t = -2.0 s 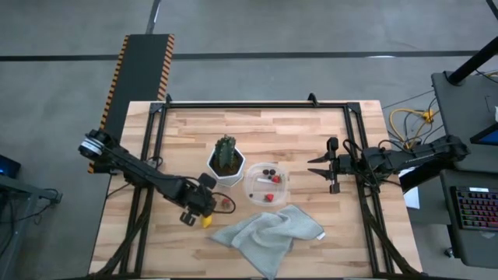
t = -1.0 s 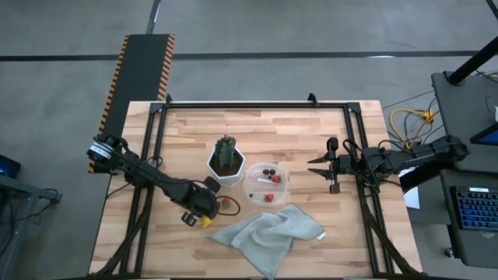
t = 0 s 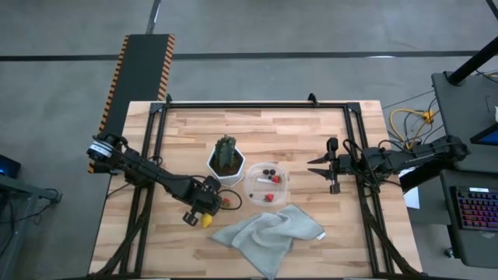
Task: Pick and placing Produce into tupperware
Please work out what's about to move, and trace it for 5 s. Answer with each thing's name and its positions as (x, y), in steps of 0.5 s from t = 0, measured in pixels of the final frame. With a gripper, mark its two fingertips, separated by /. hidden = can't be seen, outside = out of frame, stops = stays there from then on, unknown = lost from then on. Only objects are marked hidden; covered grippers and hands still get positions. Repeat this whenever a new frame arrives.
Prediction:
small yellow stick-shaped produce: hidden hidden hidden hidden (231, 205) (246, 201) (261, 195) (268, 190) stops
robot's left gripper: (213, 205)/(213, 205) (215, 201)/(215, 201) (214, 201)/(214, 201) (213, 203)/(213, 203) (224, 203)/(224, 203) (246, 198)/(246, 198) (262, 190)/(262, 190) (268, 186)/(268, 186) stops

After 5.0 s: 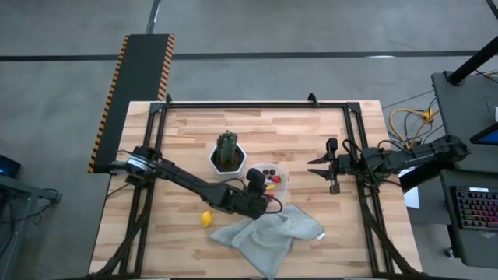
robot's left gripper: (267, 184)/(267, 187) (246, 190)/(246, 192) (227, 208)/(225, 210) (227, 204)/(224, 206) (229, 205)/(225, 208) (231, 207)/(227, 210) (231, 207)/(227, 209) (231, 206)/(228, 208) (229, 206)/(229, 206) (233, 201)/(233, 201) (247, 197)/(247, 197)

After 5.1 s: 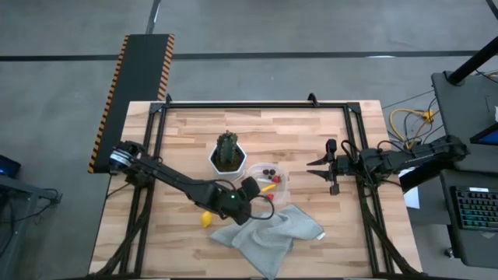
robot's left gripper: (250, 196)/(250, 196) (259, 190)/(259, 190) (260, 191)/(260, 191) (260, 191)/(260, 191) (262, 191)/(260, 193) (249, 186)/(247, 190) (228, 196)/(229, 201) (205, 207)/(213, 215) (201, 216)/(213, 222) stops

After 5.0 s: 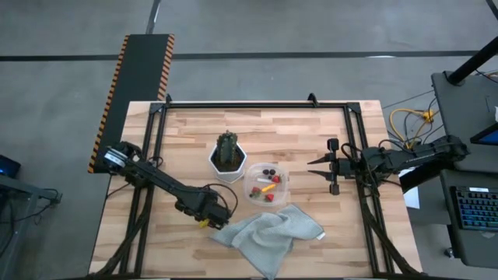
yellow lemon: (205, 219) (205, 220) (205, 219) (205, 219) (205, 218) (210, 214) (220, 208) hidden hidden hidden hidden
robot's left gripper: (200, 215)/(212, 221) (203, 217)/(215, 223) (203, 217)/(214, 223) (204, 218)/(212, 223) (207, 216)/(214, 221) (212, 214)/(218, 220) (233, 196)/(238, 204) (241, 187)/(245, 195) (248, 191)/(252, 200) (262, 179)/(265, 189) (264, 178)/(267, 188)

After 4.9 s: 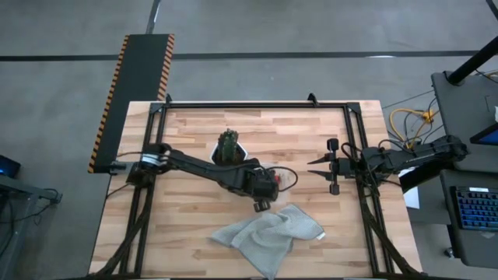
robot's left gripper: (263, 177)/(266, 186) (265, 177)/(267, 186) (265, 176)/(268, 187) (269, 173)/(271, 186) (232, 180)/(233, 187) (196, 170)/(196, 170) (187, 183)/(187, 183) (198, 161)/(198, 161) (189, 163)/(189, 163) (193, 165)/(193, 165) (194, 167)/(194, 167)
robot's right gripper: (308, 170)/(307, 164) (308, 170)/(307, 164) (307, 170)/(307, 165) (308, 170)/(307, 164) (313, 162)/(313, 156) (330, 156)/(330, 155) (335, 150)/(335, 150) (332, 155)/(332, 154) (326, 158)/(326, 158) (322, 173)/(322, 173) (318, 173)/(318, 173)

